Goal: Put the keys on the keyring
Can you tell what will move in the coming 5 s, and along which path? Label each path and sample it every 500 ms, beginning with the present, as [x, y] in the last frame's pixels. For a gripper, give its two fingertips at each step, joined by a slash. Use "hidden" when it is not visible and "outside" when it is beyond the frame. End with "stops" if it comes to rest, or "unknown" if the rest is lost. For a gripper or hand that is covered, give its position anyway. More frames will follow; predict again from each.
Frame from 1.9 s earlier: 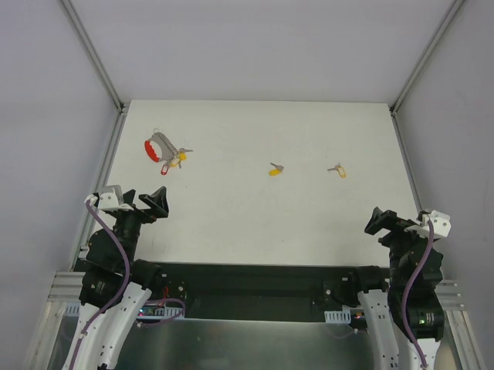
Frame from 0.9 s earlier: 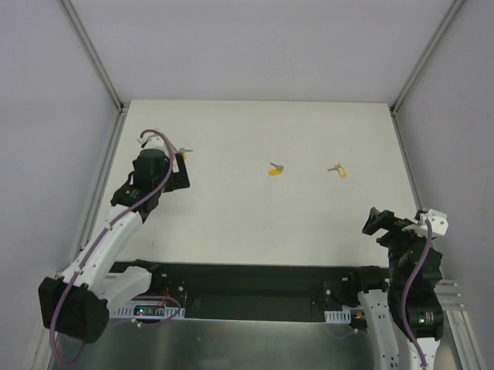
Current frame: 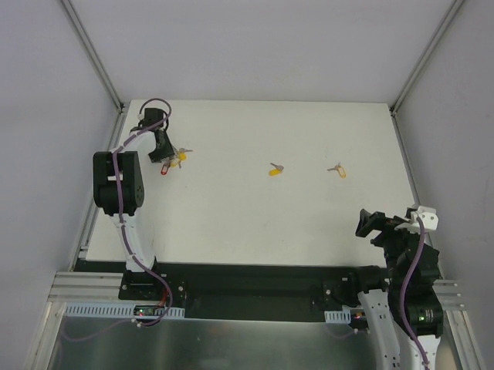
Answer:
metal keyring holder with red handle: [162, 149] [164, 150] [177, 164] [209, 212] [214, 225] [216, 225] [225, 216] stops
robot's left gripper: [162, 158]/[170, 156] [170, 159]/[172, 158] [193, 173]/[193, 173] [215, 235]/[216, 235] [204, 222]/[216, 224] [215, 227]/[223, 228] [234, 209]/[242, 211] [200, 179]/[227, 185] [165, 181]/[195, 189] [158, 184]/[188, 191] [156, 184]/[187, 190]
robot's right gripper: [364, 210]/[395, 216] [363, 210]/[394, 216] [363, 210]/[394, 216] [363, 210]/[394, 216] [363, 210]/[394, 215] [363, 210]/[394, 215] [356, 211]/[387, 214] [321, 212]/[345, 208] [271, 223]/[292, 208] [233, 220]/[242, 211] [233, 224]/[236, 221]

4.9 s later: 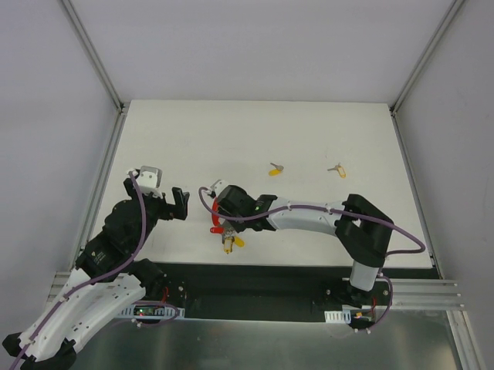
metal keyring holder with red handle: [228, 214] [228, 214] [229, 214] [238, 209] [256, 208] [254, 220] [250, 226] [247, 227] [246, 229] [247, 229] [245, 225]
robot's left gripper: [157, 184]/[187, 191] [156, 184]/[187, 190] [157, 184]/[188, 191] [175, 183]/[203, 195] [215, 173]/[232, 199] [238, 191]/[240, 220] [240, 200]/[241, 215] [244, 205]/[244, 215] [246, 210]/[246, 212] [247, 213]/[247, 214] [244, 209]/[244, 210]
robot's right gripper: [233, 223]/[237, 220] [234, 227]/[235, 225] [234, 226]/[234, 226] [240, 200]/[240, 200] [260, 194]/[260, 194] [257, 204]/[257, 204] [248, 214]/[248, 214] [247, 213]/[247, 213] [247, 213]/[247, 213] [246, 212]/[246, 212] [250, 216]/[262, 189]

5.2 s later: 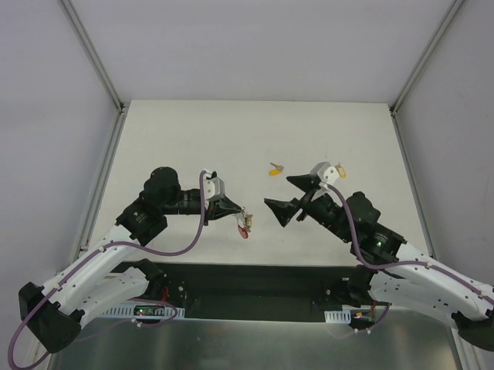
metal keyring holder with red handle: [244, 223] [237, 218] [229, 207] [226, 204] stops
key with yellow tag: [338, 170] [338, 170] [338, 170] [338, 170] [338, 170] [338, 170] [340, 177] [343, 189] hidden [286, 229] [276, 227]
robot's left gripper: [242, 207]/[242, 208] [236, 202]/[236, 203] [227, 193]/[227, 193] [224, 190]/[224, 190] [223, 189]/[223, 190] [225, 191]/[225, 191] [225, 192]/[225, 192] [224, 190]/[225, 191] stops
robot's right gripper: [266, 198]/[287, 178] [309, 181]/[337, 182] [332, 175]/[354, 181] [340, 163]/[348, 165] [339, 159]/[343, 160] [339, 164]/[341, 164] [341, 170]/[341, 170] [344, 189]/[344, 189] [310, 224]/[310, 224] [270, 222]/[273, 224] [263, 212]/[277, 216]

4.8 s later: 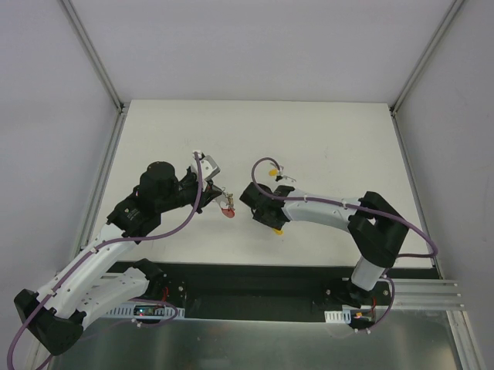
metal keyring holder with red handle: [226, 203] [227, 204] [229, 206] [234, 214] [237, 225] [240, 229] stops
robot's left gripper: [222, 189]/[222, 189] [223, 189]/[223, 190] [225, 192]/[225, 192] [231, 198]/[231, 198] [235, 210]/[235, 211] [236, 215]/[236, 216] [240, 218]/[240, 218] stops
robot's right gripper: [262, 217]/[273, 222] [278, 212]/[291, 213] [269, 212]/[281, 211] [265, 223]/[276, 223] [259, 235]/[271, 235] [277, 213]/[290, 212] [297, 190]/[318, 187] [281, 206]/[289, 199] [272, 217]/[275, 215] [270, 218]/[270, 217] [271, 219]/[271, 218]

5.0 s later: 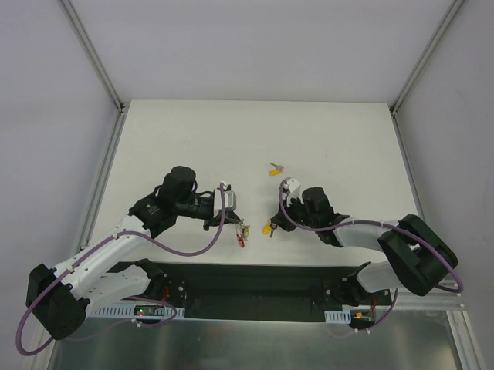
robot's right gripper: [270, 219]/[271, 218] [270, 219]/[270, 218] [270, 220]/[271, 219] [268, 220]/[270, 219] [268, 221]/[270, 220] [269, 222]/[270, 221] [270, 224]/[271, 223] [271, 224]/[271, 224] [269, 224]/[269, 224] [269, 222]/[269, 222] [256, 227]/[256, 227]

